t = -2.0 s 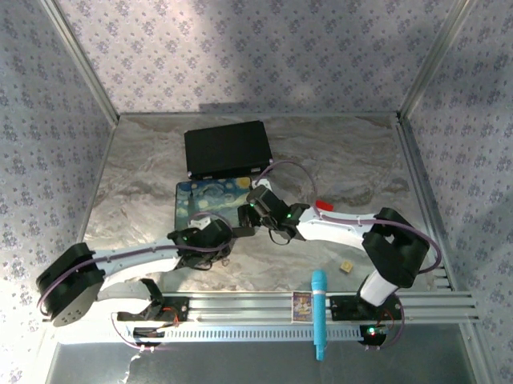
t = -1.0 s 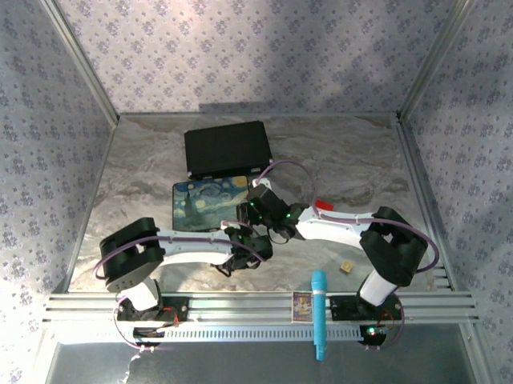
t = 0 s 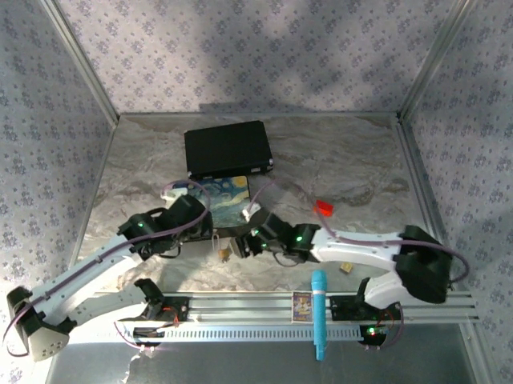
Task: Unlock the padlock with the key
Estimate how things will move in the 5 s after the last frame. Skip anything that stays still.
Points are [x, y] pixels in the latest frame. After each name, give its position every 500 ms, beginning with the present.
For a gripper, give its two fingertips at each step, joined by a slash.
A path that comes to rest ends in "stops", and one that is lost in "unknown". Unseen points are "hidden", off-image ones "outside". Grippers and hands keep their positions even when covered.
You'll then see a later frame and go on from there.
Starry Night painted box: [212, 208] [212, 208] [212, 208] [212, 208] [212, 208] [211, 206] [209, 206] [211, 204] [217, 202] [223, 199] [230, 198]
brass padlock: [221, 249] [220, 248] [219, 248] [224, 245] [228, 243] [225, 241] [223, 241] [225, 241] [234, 240] [238, 240] [247, 239]
small key with ring: [224, 261] hidden hidden hidden [238, 249] hidden hidden hidden hidden hidden hidden
robot's left gripper: [173, 224]/[205, 220] [164, 233]/[195, 227] [165, 233]/[196, 227] [169, 230]/[200, 229] [185, 214]/[215, 222] [175, 215]/[206, 219] [171, 219]/[202, 222] [172, 220]/[203, 223] [183, 215]/[210, 223] [202, 222]/[221, 232] [214, 226]/[226, 233]
robot's right gripper: [235, 241]/[253, 231] [217, 254]/[232, 244] [220, 256]/[233, 249] [228, 252]/[235, 249] [240, 252]/[246, 249] [232, 240]/[242, 234] [226, 242]/[235, 237] [228, 242]/[233, 238] [236, 241]/[241, 240] [238, 239]/[244, 240] [245, 238]/[250, 240]

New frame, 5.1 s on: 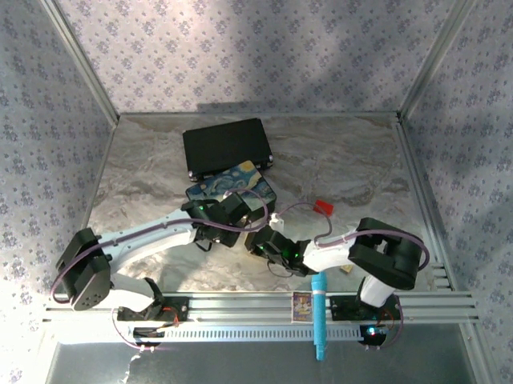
Starry Night painted box: [232, 198] [234, 196] [235, 195] [233, 193] [232, 192] [232, 192] [232, 192] [231, 192] [230, 193] [227, 191] [222, 192]
brass padlock: [249, 239] [255, 239] [258, 238] [258, 236] [262, 231] [267, 225] [271, 221] [274, 220] [288, 224] [311, 244] [311, 247]
robot's left gripper: [219, 228]/[232, 234] [218, 210]/[236, 224] [223, 215]/[234, 226] [226, 215]/[235, 225] [226, 216]/[235, 225] [227, 216]/[235, 225] [226, 216]/[235, 225] [226, 215]/[236, 225] [211, 214]/[234, 232] [194, 216]/[219, 230] [171, 218]/[200, 226]
robot's right gripper: [249, 238]/[254, 240] [253, 234]/[258, 236] [253, 232]/[258, 235] [251, 227]/[255, 230] [250, 222]/[253, 226] [250, 221]/[253, 224] [265, 206]/[268, 210] [270, 214]/[274, 217] [283, 225]/[289, 226] [312, 243]/[319, 244] [306, 246]/[324, 247]

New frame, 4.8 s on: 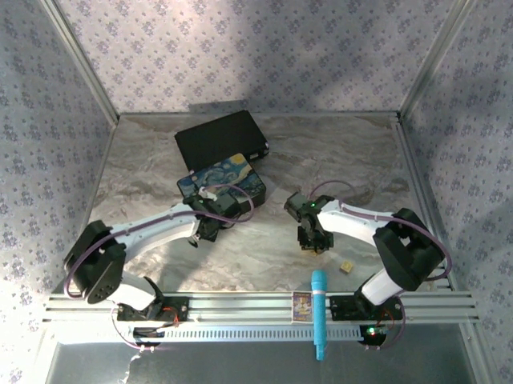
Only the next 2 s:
robot's left gripper: [176, 218]/[203, 227] [173, 217]/[204, 220] [138, 202]/[170, 194] [117, 208]/[146, 197] [126, 197]/[153, 187]
robot's right gripper: [310, 247]/[319, 247] [298, 228]/[328, 230] [344, 194]/[373, 199] [353, 195]/[380, 201] [350, 183]/[377, 187]

